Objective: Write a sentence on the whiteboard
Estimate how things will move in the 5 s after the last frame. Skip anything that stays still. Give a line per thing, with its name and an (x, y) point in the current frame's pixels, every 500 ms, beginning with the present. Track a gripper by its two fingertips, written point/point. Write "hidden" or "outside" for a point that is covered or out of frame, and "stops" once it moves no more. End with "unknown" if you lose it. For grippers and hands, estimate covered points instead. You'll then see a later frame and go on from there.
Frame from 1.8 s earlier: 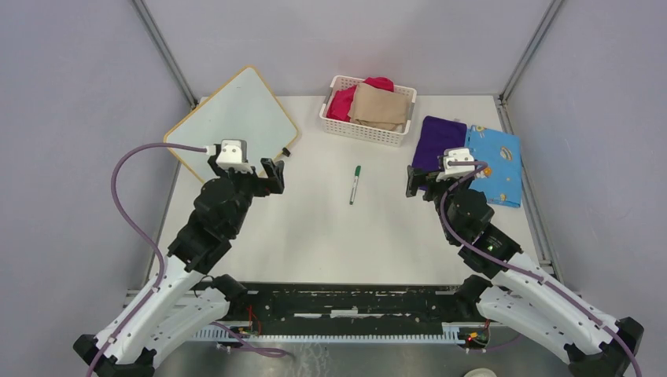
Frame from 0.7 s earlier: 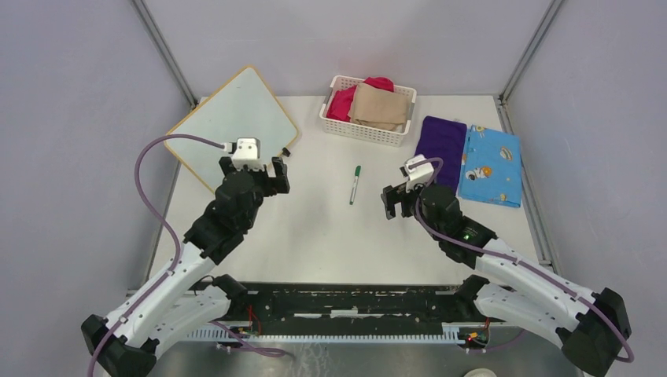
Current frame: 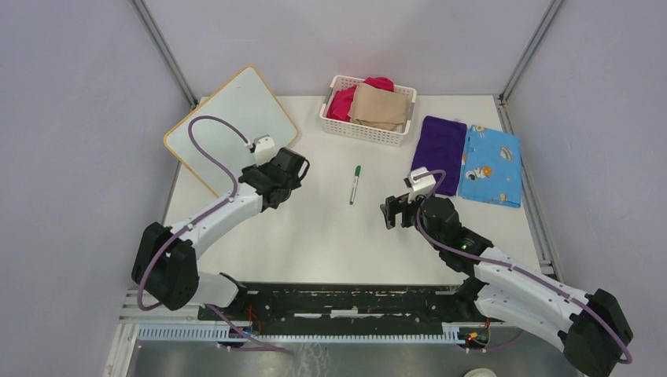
yellow-framed whiteboard: (233, 134) (233, 134) (233, 134) (233, 134) (233, 134) (237, 133) (245, 136) (260, 144) (278, 146) (301, 142) (302, 142)
robot's left gripper: (259, 189)/(285, 179) (256, 193)/(273, 181) (258, 189)/(272, 179) (253, 191)/(267, 181) (252, 188)/(260, 182) (253, 185)/(258, 182) (263, 190)/(268, 188) (272, 203)/(277, 201) (282, 205)/(288, 203) (298, 197)/(304, 196) (289, 205)/(309, 203)
robot's right gripper: (381, 205)/(408, 194) (381, 206)/(407, 194) (382, 206)/(408, 194) (382, 206)/(408, 195) (383, 206)/(410, 194) (383, 206)/(410, 194) (384, 207)/(410, 196) (385, 211)/(412, 200) (389, 216)/(415, 204) (393, 217)/(420, 207) (393, 218)/(420, 208)

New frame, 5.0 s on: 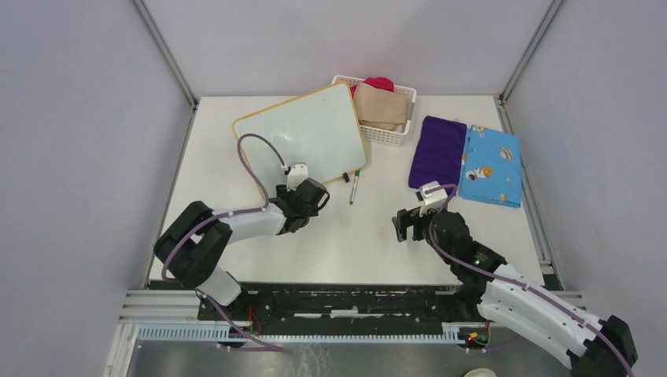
white marker pen: (354, 186) (354, 186) (354, 186) hidden hidden (395, 195) (399, 200) hidden (399, 200) stops
green marker cap: (357, 171) (357, 171) (357, 171) hidden hidden (391, 178) (394, 183) hidden (394, 183) hidden hidden
robot's left gripper: (288, 205)/(308, 203) (283, 193)/(307, 191) (257, 176)/(289, 176) (245, 177)/(279, 176) stops
robot's right gripper: (393, 218)/(420, 208) (386, 219)/(411, 209) (354, 204)/(377, 196) (345, 197)/(365, 192) (355, 194)/(364, 193) (399, 209)/(401, 208) (399, 217)/(413, 214) (366, 208)/(381, 202) (343, 189)/(359, 183) (339, 181)/(353, 176) (339, 176)/(350, 172)

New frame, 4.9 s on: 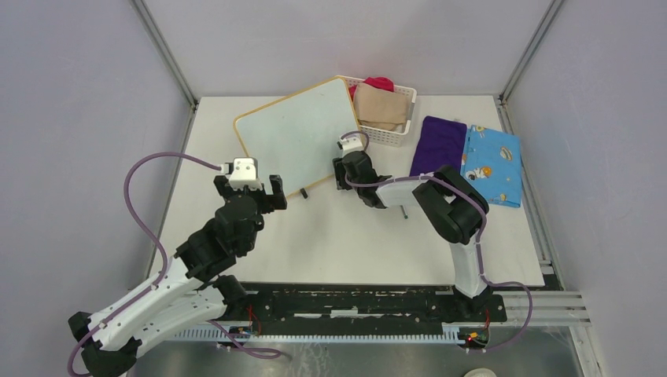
yellow-framed whiteboard: (300, 140) (302, 140) (319, 146) (333, 155) stops
white marker pen: (399, 200) (399, 200) (399, 200) (399, 200) (399, 200) (399, 200) hidden hidden hidden (421, 206) (422, 185)
green marker cap: hidden (394, 183) (394, 183) hidden hidden hidden hidden hidden hidden (416, 191) (418, 169)
robot's left gripper: (245, 179)/(279, 179) (245, 179)/(279, 179) (245, 179)/(279, 179) (245, 179)/(279, 179) (247, 179)/(281, 179) (247, 179)/(281, 179) (246, 179)/(280, 179) (264, 160)/(299, 163) (266, 166)/(300, 171) (264, 165)/(298, 169) (275, 166)/(308, 171)
robot's right gripper: (338, 176)/(350, 172) (346, 175)/(350, 174) (359, 186)/(363, 185) (369, 203)/(373, 203) (368, 208)/(372, 208) (367, 209)/(372, 208) (377, 225)/(392, 221) (401, 217)/(416, 214) (400, 211)/(408, 209) (415, 219)/(415, 219) (427, 204)/(427, 204)

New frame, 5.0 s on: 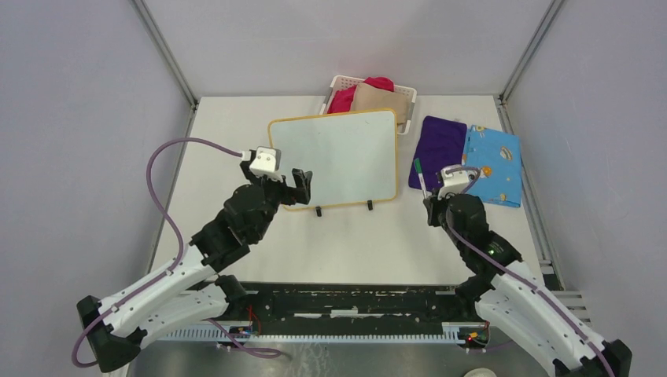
white marker pen: (422, 181) (386, 175) (383, 178) (381, 179) (379, 180) (378, 182) (372, 192) (367, 201) (364, 201) (367, 203) (371, 209)
green marker cap: (418, 166) (379, 160) (376, 163) (375, 163) (373, 162) (371, 162) (366, 170) (361, 178) (358, 179) (359, 181) (341, 165)
robot's left gripper: (277, 165)/(310, 171) (320, 152)/(344, 166) (342, 154)/(358, 170) (367, 153)/(378, 169) (374, 153)/(380, 165) (379, 160)/(379, 160) (374, 175)/(374, 175) (368, 178)/(368, 178) (365, 178)/(365, 178) (364, 177)/(364, 177) (348, 162)/(348, 162)
robot's right gripper: (427, 200)/(427, 200) (396, 193)/(396, 193) (391, 195)/(391, 195) (390, 195)/(390, 195) (387, 194)/(387, 194) (385, 196)/(385, 196) (371, 206)/(373, 188) (361, 210)/(360, 194) (357, 198)/(356, 195) (360, 199)/(360, 199) (362, 206)/(362, 206)

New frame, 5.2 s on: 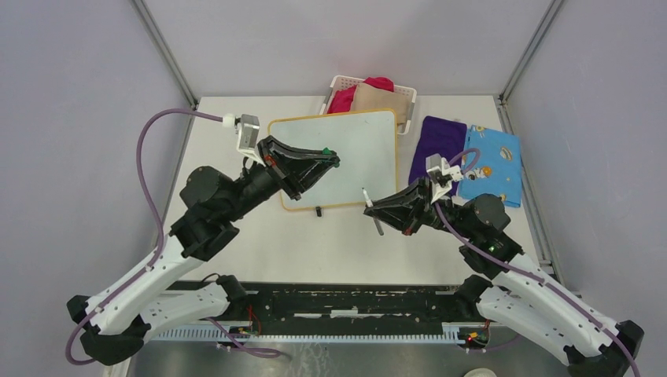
white marker pen: (373, 211) (396, 199) (402, 203) (402, 203) (403, 204) (403, 204) (402, 204) (389, 206) (361, 213) (346, 219) (342, 221)
green marker cap: (330, 156) (285, 160) hidden hidden (248, 187) (248, 187) (246, 186) (246, 186) (246, 186) hidden hidden
robot's left gripper: (336, 153)/(336, 153) (271, 175)/(271, 175) (242, 183)/(242, 183) (246, 180)/(246, 180) (246, 186)/(246, 186) (243, 187)/(248, 185) (230, 190)/(245, 181) (227, 154)/(246, 144) (291, 161)/(310, 171) (318, 181)/(326, 200) (328, 197)/(330, 211)
robot's right gripper: (366, 205)/(366, 205) (395, 194)/(395, 194) (398, 197)/(398, 197) (398, 198)/(398, 198) (398, 198)/(398, 198) (399, 198)/(399, 198) (399, 198)/(399, 198) (387, 201)/(387, 201) (352, 209)/(352, 208) (337, 220)/(337, 220) (333, 218)/(333, 218)

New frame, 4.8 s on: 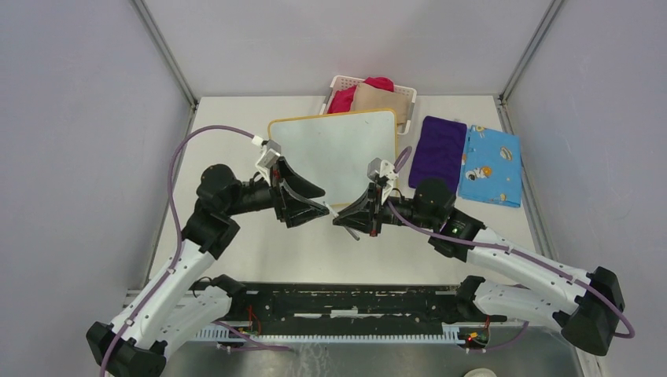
white marker pen: (342, 221) (341, 221) (341, 221) (337, 206) (308, 156) (310, 146) stops
robot's left gripper: (325, 192)/(329, 209) (333, 205)/(334, 213) (335, 209)/(336, 210) (330, 194)/(330, 195) (293, 147)/(293, 148) (292, 138)/(292, 140) (293, 138)/(293, 139) (299, 138)/(299, 139) stops
robot's right gripper: (334, 219)/(334, 219) (332, 217)/(332, 217) (332, 218)/(332, 218) (335, 221)/(339, 204) (353, 200)/(363, 173) (332, 182)/(332, 155) (327, 156)/(324, 137) (329, 149)/(325, 134) (324, 152)/(322, 140) (324, 148)/(323, 139) (323, 145)/(323, 138)

